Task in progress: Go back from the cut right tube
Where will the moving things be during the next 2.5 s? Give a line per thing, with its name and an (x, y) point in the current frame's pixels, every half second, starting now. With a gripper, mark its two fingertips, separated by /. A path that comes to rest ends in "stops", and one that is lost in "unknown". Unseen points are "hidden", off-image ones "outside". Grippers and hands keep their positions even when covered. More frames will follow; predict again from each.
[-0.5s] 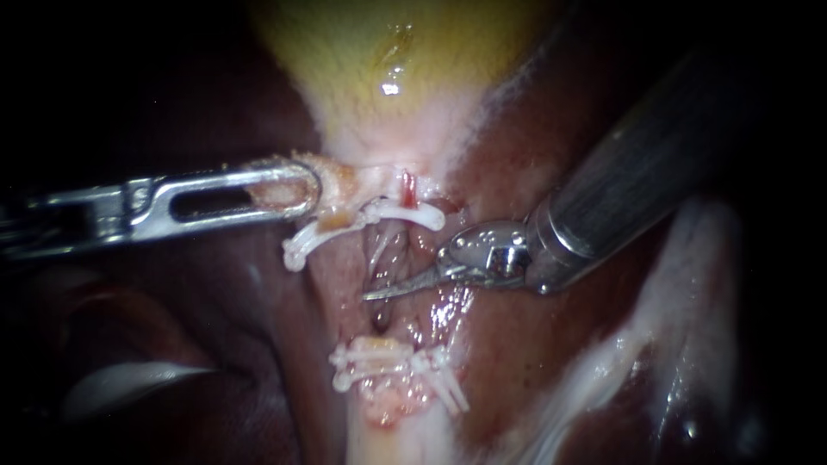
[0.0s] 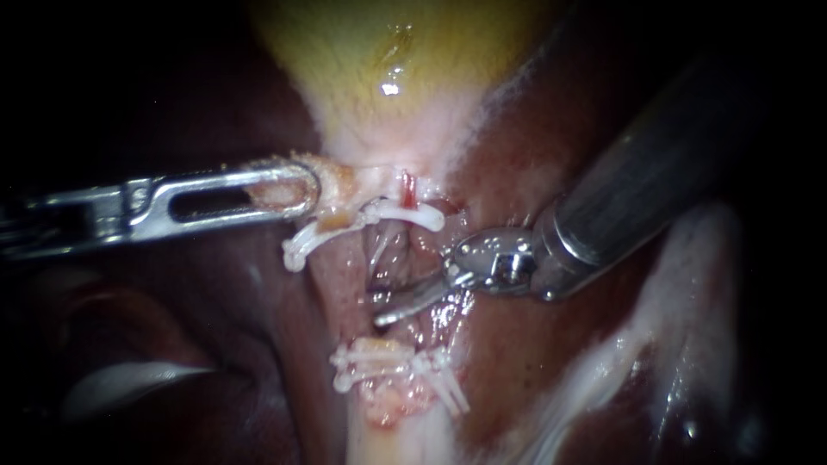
cut duct stump: (323, 191) (323, 191) (321, 190) (327, 189) (353, 192) (368, 194)
white surgical clip: (322, 238) (321, 237) (320, 236) (326, 236) (346, 242) (358, 245)
left gripper: (319, 187)/(314, 181) (317, 187)/(312, 181) (316, 185)/(311, 179) (325, 184)/(319, 178) (358, 189)/(352, 180) (379, 191)/(372, 182)
right gripper: (368, 297)/(376, 322) (387, 273)/(398, 330) (457, 244)/(465, 313) (524, 241)/(532, 312) (530, 236)/(538, 308) (534, 232)/(541, 306)

